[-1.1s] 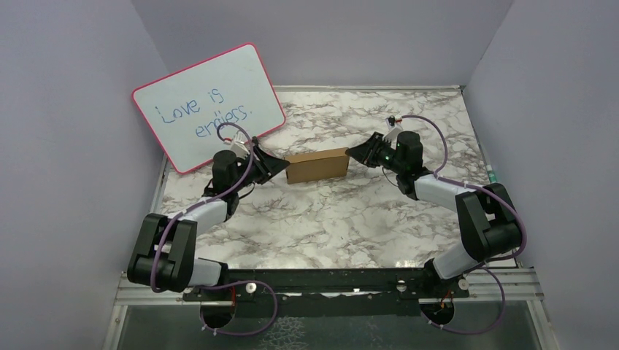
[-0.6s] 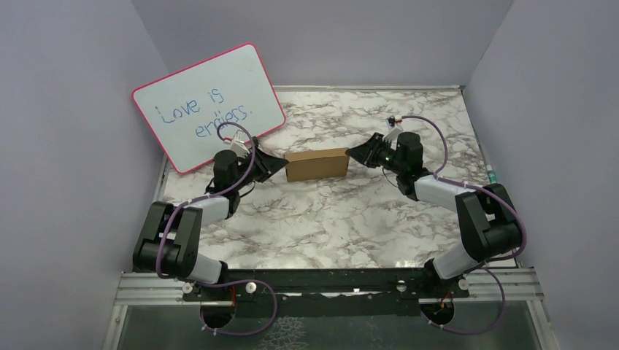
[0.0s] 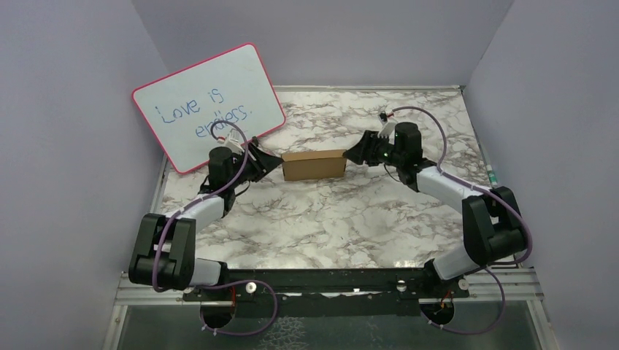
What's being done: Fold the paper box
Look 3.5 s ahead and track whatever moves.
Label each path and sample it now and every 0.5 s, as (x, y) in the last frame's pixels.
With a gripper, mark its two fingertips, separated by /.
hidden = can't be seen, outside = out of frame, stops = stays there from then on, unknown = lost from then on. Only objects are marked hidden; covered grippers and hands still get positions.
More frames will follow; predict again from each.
brown cardboard box: (314, 164) (314, 164) (314, 164) (313, 166) (313, 179) (319, 200) stops
robot's left gripper: (276, 163)/(282, 158) (245, 141)/(265, 142) (231, 167)/(259, 171) (214, 164)/(244, 165) (210, 164)/(240, 164) (204, 166)/(237, 165) (198, 169)/(231, 164) (184, 175)/(217, 168)
robot's right gripper: (344, 154)/(354, 154) (331, 151)/(344, 140) (312, 171)/(316, 151) (312, 166)/(313, 152) (315, 190)/(315, 180) (322, 228)/(326, 204) (348, 169)/(373, 156) (407, 154)/(439, 160)

